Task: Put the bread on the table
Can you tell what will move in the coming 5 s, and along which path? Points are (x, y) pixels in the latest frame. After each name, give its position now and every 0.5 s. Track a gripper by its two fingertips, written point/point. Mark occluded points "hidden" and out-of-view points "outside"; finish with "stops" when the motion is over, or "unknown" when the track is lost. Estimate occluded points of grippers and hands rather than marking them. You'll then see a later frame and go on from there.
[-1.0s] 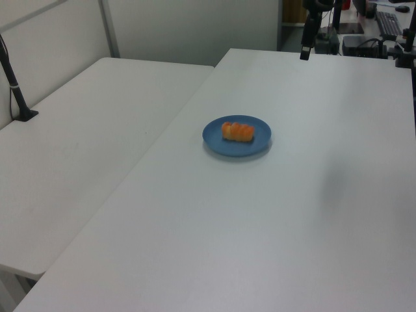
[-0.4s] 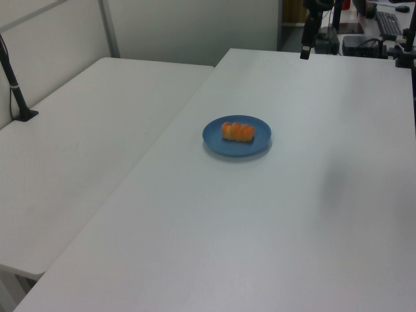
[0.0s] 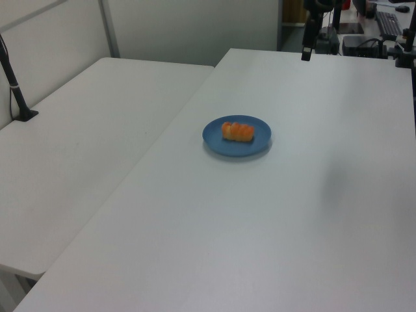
orange bread loaf: (238, 131) (238, 131) (238, 131) (238, 131) (238, 131) (238, 131) (237, 128) (248, 94) (293, 64) (320, 68) (335, 79)
gripper: (310, 50)/(305, 61) (299, 63)/(293, 75) (268, 69)/(261, 80) (251, 96)/(243, 108) (244, 116)/(236, 128) (243, 126)/(237, 137) (240, 129)/(238, 132) (250, 95)/(249, 98) (295, 64)/(294, 67) (332, 70)/(332, 72) (342, 79)/(342, 81)

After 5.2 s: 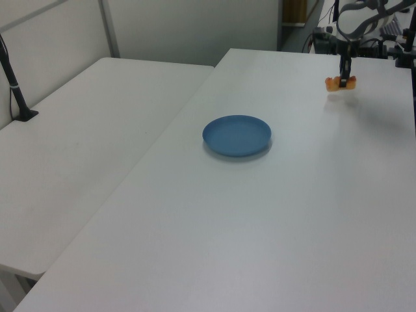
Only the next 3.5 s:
gripper: (342, 84)/(342, 86) (341, 91)/(341, 96) (342, 85)/(343, 98) (344, 69)/(341, 80) (343, 31)/(331, 37) (334, 16)/(318, 19) (325, 23)/(309, 26) (319, 50)/(308, 60)

